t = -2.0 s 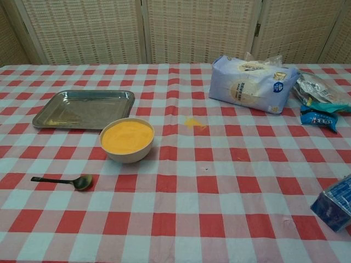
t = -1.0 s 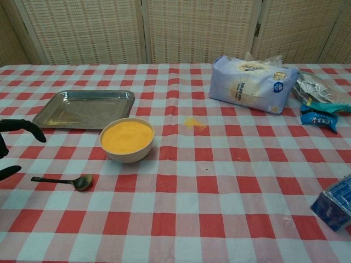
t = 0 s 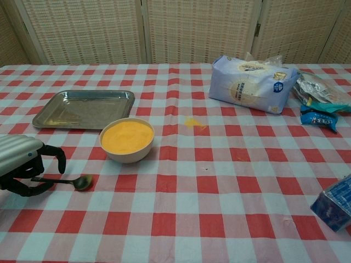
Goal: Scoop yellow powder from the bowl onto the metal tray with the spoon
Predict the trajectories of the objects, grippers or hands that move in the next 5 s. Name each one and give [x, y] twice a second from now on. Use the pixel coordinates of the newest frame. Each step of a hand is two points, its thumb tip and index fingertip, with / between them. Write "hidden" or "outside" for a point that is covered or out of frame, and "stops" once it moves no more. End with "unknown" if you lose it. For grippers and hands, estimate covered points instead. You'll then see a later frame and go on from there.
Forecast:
dark metal spoon: [64, 182] [63, 182] [60, 182] [54, 181] [42, 175] [36, 148] [68, 121] [105, 121] [112, 124] [103, 127] [98, 128]
left robot hand: [52, 184]/[62, 172] [57, 187]/[64, 177] [59, 185]/[62, 179] [56, 183]/[54, 179] [45, 177]/[40, 173] [39, 151]/[33, 147] [68, 124]/[64, 119] [104, 123]/[100, 119] [110, 125]/[107, 121] [103, 130]/[100, 125] [98, 131]/[100, 120]

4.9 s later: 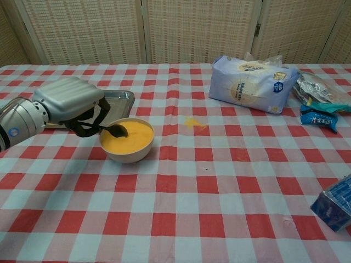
left robot hand: [99, 129]/[95, 125] [93, 136]/[122, 99] [71, 131]/[101, 91] [37, 136]/[61, 110] [47, 131]/[59, 117] [56, 126]/[62, 118] [64, 125]/[69, 118] [69, 126]/[72, 120] stops

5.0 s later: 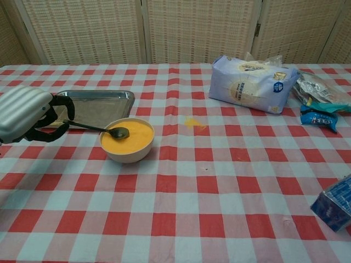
dark metal spoon: [99, 129] [99, 130] [96, 130] [94, 133] [89, 135] [82, 140] [95, 141] [106, 137] [109, 136] [112, 130] [111, 121]
left robot hand: [68, 124]/[71, 119] [69, 125]/[70, 122] [67, 127]/[67, 123] [64, 130]/[64, 126] [59, 131]/[58, 128] [52, 135]/[53, 132] [66, 135]/[67, 132] [77, 129]/[78, 126] [81, 128]/[83, 125] [85, 121]/[87, 118] [84, 111]/[86, 109]

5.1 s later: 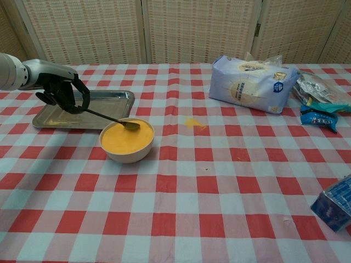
dark metal spoon: [111, 119] [103, 130] [99, 135] [104, 128] [101, 128] [100, 124] [101, 118] [100, 127] [97, 129] [102, 116] [104, 122]
left robot hand: [83, 110]/[86, 107] [73, 121]/[75, 118] [70, 128]/[72, 125] [77, 118]/[79, 115] [74, 116]/[76, 113] [72, 113]/[73, 109] [73, 108]/[75, 105] [71, 120]/[73, 117] [67, 119]/[69, 117] [73, 108]/[76, 105] [76, 116]/[78, 113]

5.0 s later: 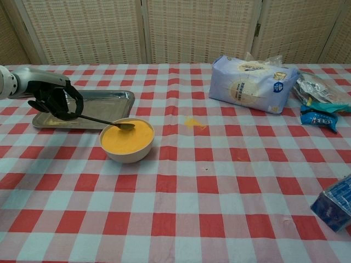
dark metal spoon: [104, 122] [101, 128] [98, 131] [94, 128] [95, 137] [100, 129] [100, 127] [101, 126] [101, 126] [99, 125] [91, 109]
left robot hand: [76, 116]/[78, 113] [73, 124]/[75, 121] [67, 124]/[70, 122] [63, 120]/[65, 117] [65, 128]/[68, 124] [73, 117]/[75, 114] [73, 112]/[75, 109] [73, 111]/[75, 108] [73, 113]/[76, 109] [70, 113]/[73, 109] [61, 99]/[65, 95]

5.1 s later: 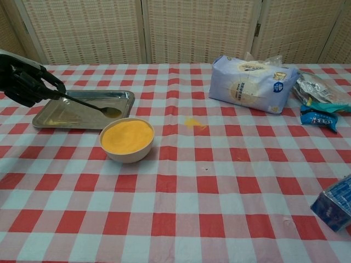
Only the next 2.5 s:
dark metal spoon: [89, 105] [87, 97] [91, 101] [94, 116] [91, 119] [91, 119]
left robot hand: [59, 96]/[63, 92] [59, 90]/[63, 88] [69, 93]/[72, 91] [73, 89]/[83, 84] [49, 88]/[63, 67] [14, 96]/[36, 55]

